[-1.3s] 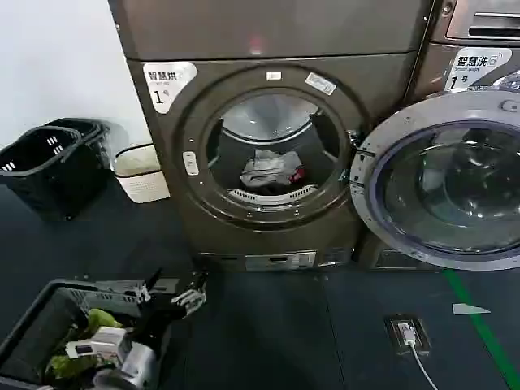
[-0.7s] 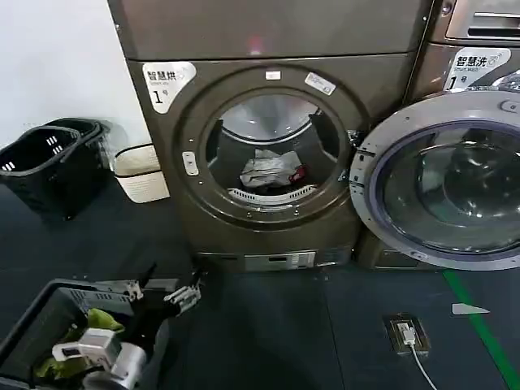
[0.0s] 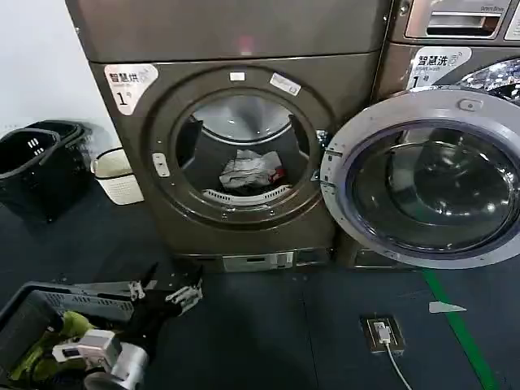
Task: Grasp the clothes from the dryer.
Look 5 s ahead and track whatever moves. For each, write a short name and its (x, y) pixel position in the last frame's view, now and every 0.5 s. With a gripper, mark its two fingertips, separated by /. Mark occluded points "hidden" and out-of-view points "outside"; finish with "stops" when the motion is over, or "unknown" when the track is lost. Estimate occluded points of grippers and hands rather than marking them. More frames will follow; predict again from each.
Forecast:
grey and red garment: (251, 169) (244, 169) (237, 169) (231, 169) (231, 169) (229, 175) (227, 182) (226, 189) (224, 196) (221, 206) (219, 214)

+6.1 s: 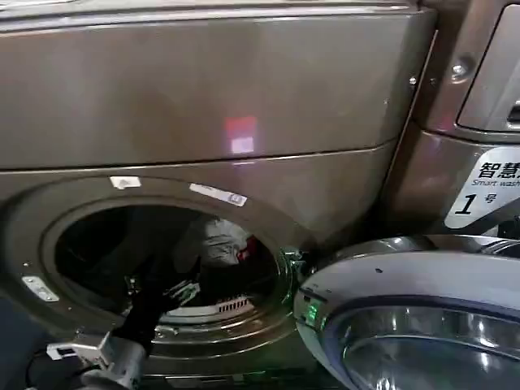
grey and red garment: (216, 243) (216, 241) (216, 241) (216, 241) (216, 241) (216, 241) (216, 241) (217, 242) (216, 237) (206, 229) (195, 221)
black robot gripper: (154, 253)/(200, 258) (163, 225)/(205, 230) (168, 209)/(202, 214) (177, 199)/(206, 203) (186, 198)/(214, 202) (198, 213)/(224, 216) (204, 226)/(226, 229) (210, 234)/(222, 234) (211, 228)/(216, 229) (200, 217)/(205, 217) (188, 205)/(193, 206)

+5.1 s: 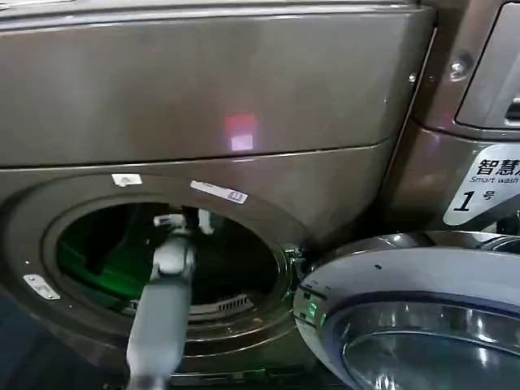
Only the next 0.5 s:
grey and red garment: (193, 219) (184, 226)

